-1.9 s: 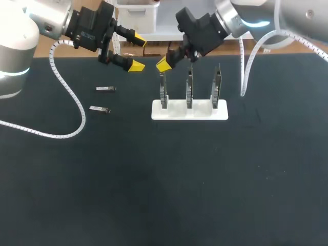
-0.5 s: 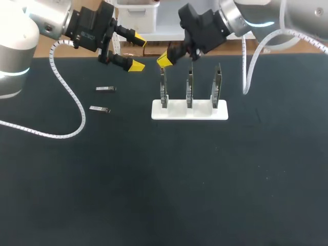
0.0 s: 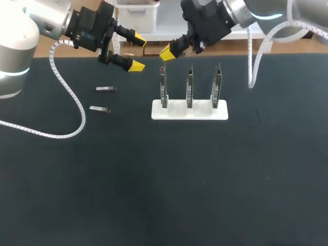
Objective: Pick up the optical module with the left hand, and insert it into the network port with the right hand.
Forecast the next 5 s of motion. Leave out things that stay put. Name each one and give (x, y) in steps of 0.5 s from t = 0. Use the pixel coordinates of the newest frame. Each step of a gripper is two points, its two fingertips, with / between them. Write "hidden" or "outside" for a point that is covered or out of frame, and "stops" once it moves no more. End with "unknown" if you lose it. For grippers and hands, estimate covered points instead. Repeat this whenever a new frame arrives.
robot's right gripper: (162, 56)/(162, 56) (168, 56)/(168, 56) (176, 56)/(176, 56) (196, 55)/(196, 55) (201, 58)/(202, 51) (200, 64)/(203, 46) (202, 68)/(202, 49) (210, 66)/(210, 45) (209, 65)/(207, 44) (207, 60)/(205, 41) (207, 61)/(206, 41)

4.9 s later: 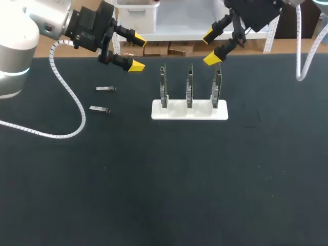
robot's left gripper: (144, 44)/(143, 67) (144, 44)/(143, 67) (142, 46)/(141, 68) (126, 49)/(126, 72) (113, 60)/(112, 81) (107, 68)/(106, 90) (101, 72)/(100, 92) (101, 72)/(99, 93) (92, 78)/(92, 98) (88, 89)/(85, 111) (92, 94)/(88, 114)

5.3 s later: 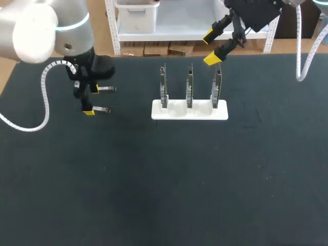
silver optical module: (100, 109) (100, 109) (100, 109) (100, 109) (100, 109) (100, 109) (101, 108) (102, 100) (105, 86) (106, 72) (93, 65)
robot's left gripper: (95, 93)/(91, 113) (95, 97)/(88, 117) (94, 96)/(89, 115) (96, 96)/(90, 115) (95, 97)/(90, 115) (95, 98)/(91, 115) (94, 106)/(92, 112) (96, 104)/(95, 107) (99, 91)/(99, 93) (100, 75)/(100, 78) (90, 67)/(90, 69)

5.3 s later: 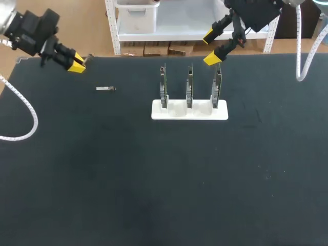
silver optical module: (86, 61) (85, 62) (86, 62) (98, 62) (111, 61) (124, 61) (139, 59) (151, 56) (162, 52) (168, 49) (172, 47)
robot's left gripper: (84, 66)/(83, 69) (83, 67)/(82, 70) (84, 66)/(83, 69) (99, 44)/(97, 48) (110, 50)/(109, 53) (123, 64)/(122, 68) (140, 63)/(140, 67) (152, 57)/(151, 61) (163, 56)/(162, 59) stops

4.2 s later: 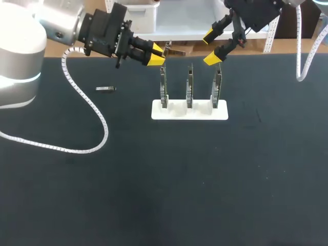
silver optical module: (166, 51) (170, 48) (174, 46) (177, 44) (185, 49) (193, 54) (195, 55) (196, 54) stops
robot's left gripper: (164, 56)/(163, 60) (164, 56)/(163, 59) (165, 55)/(164, 59) (175, 48)/(175, 51) (182, 60)/(182, 64) (191, 63)/(191, 67) (198, 62)/(198, 66) (196, 59)/(196, 62) stops

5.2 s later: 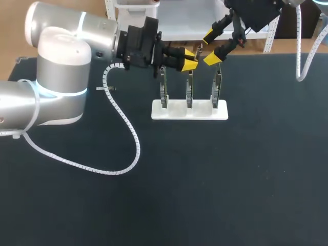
robot's right gripper: (207, 61)/(206, 41) (207, 61)/(206, 41) (207, 61)/(206, 41) (207, 61)/(206, 41) (205, 64)/(204, 45) (201, 66)/(198, 43) (200, 62)/(196, 39) (197, 59)/(194, 37) (194, 59)/(191, 37) (194, 61)/(191, 40) (193, 57)/(191, 41)

